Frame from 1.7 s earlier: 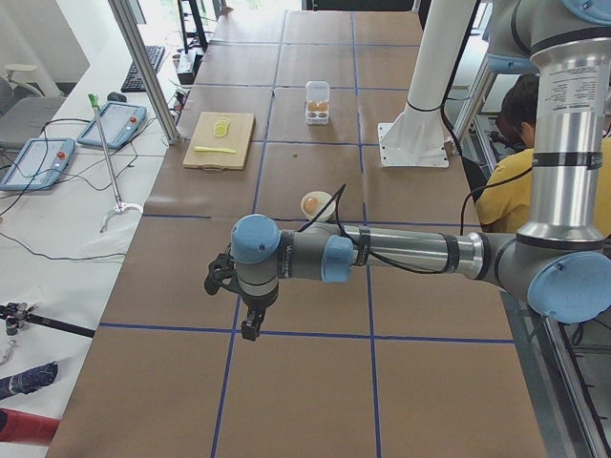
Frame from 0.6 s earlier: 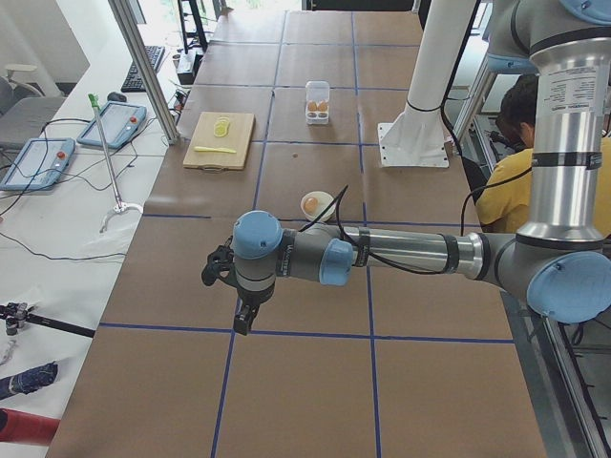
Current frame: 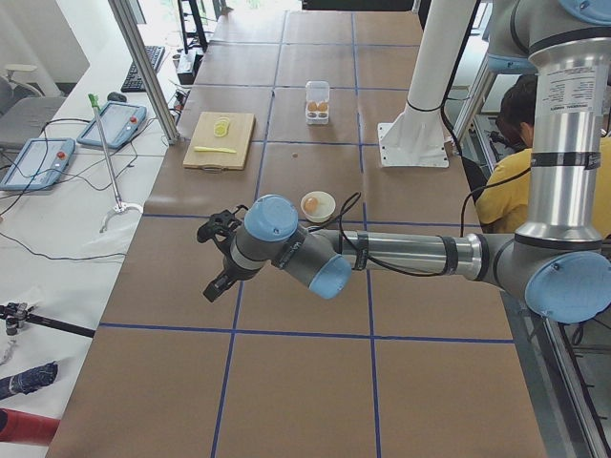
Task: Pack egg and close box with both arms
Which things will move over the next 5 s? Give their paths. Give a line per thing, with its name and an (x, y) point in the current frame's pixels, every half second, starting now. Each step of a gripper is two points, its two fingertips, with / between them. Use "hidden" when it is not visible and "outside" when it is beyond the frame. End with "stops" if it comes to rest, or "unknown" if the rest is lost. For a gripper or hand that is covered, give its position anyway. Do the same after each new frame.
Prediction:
brown egg: (310, 204) (310, 204) (310, 204) (310, 204) (310, 204) (310, 204) (310, 204) (311, 204) (314, 204) (318, 203) (323, 202)
robot's left gripper: (215, 295)/(242, 272) (213, 272)/(241, 251) (240, 246)/(259, 222) (276, 218)/(281, 194) (300, 210)/(298, 192) (307, 209)/(304, 194) (313, 212)/(309, 198) (314, 215)/(310, 201) (316, 214)/(312, 200) (318, 213)/(315, 200) (326, 213)/(323, 199)

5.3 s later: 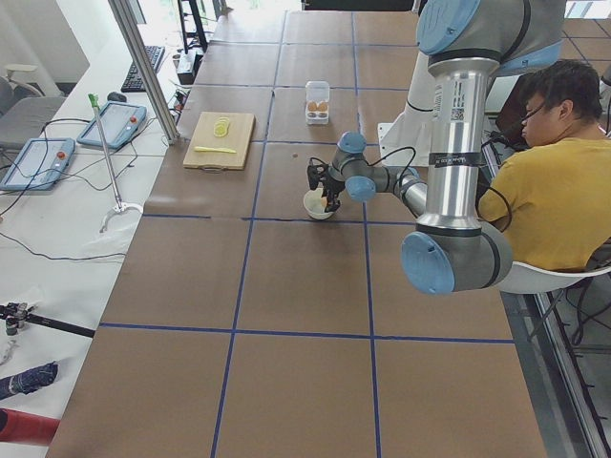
brown egg: (326, 201) (315, 190) (304, 178) (304, 158) (308, 135) (311, 112) (315, 107) (317, 108) (318, 110) stops
robot's left gripper: (327, 212)/(324, 199) (324, 209)/(322, 196) (304, 196)/(304, 182) (291, 145)/(293, 131) (295, 116)/(303, 104) (310, 104)/(319, 93) (313, 102)/(322, 92) (314, 103)/(322, 92) (314, 105)/(322, 94) stops

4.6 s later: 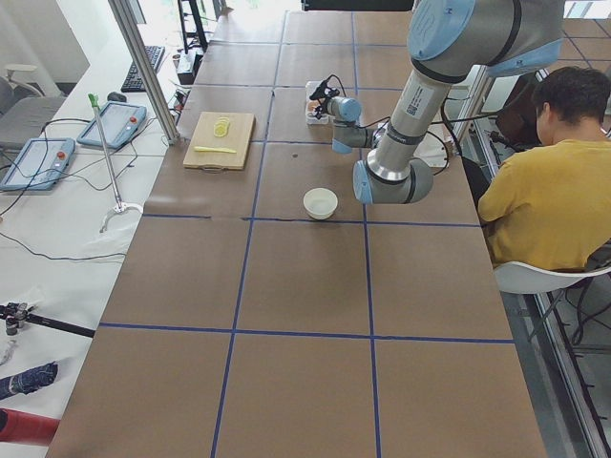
robot's left gripper: (315, 108)/(323, 98) (316, 108)/(324, 98) (316, 107)/(324, 98) (316, 107)/(325, 97) (315, 107)/(325, 95) (310, 102)/(323, 86) (295, 114)/(307, 97) (261, 132)/(275, 117) (236, 211)/(251, 193) (226, 324)/(246, 295) (279, 365)/(288, 327)

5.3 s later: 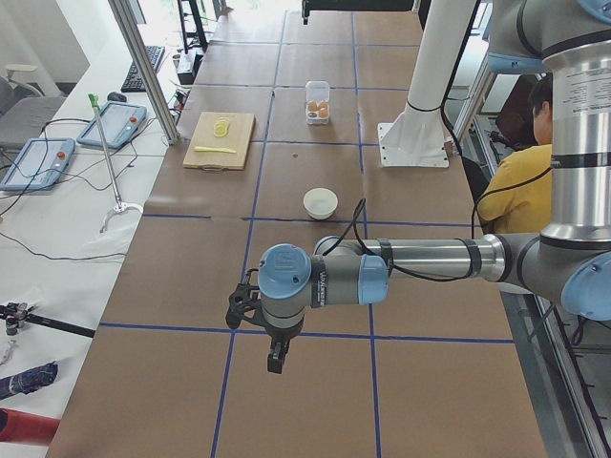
robot's left gripper: (279, 363)/(289, 325) (274, 360)/(285, 322) (272, 358)/(284, 321) (272, 358)/(283, 321) (272, 359)/(284, 322) (272, 359)/(284, 322) (272, 347)/(285, 313) (276, 343)/(289, 310) (277, 343)/(288, 309) (269, 338)/(281, 305) (269, 338)/(282, 304)
robot's right gripper: (306, 25)/(305, 18) (312, 53)/(312, 51) (316, 76)/(316, 76) (319, 95)/(319, 95) (314, 92)/(314, 92) (307, 71)/(307, 71) (309, 44)/(306, 38) (320, 29)/(317, 21) (325, 21)/(325, 15) stops

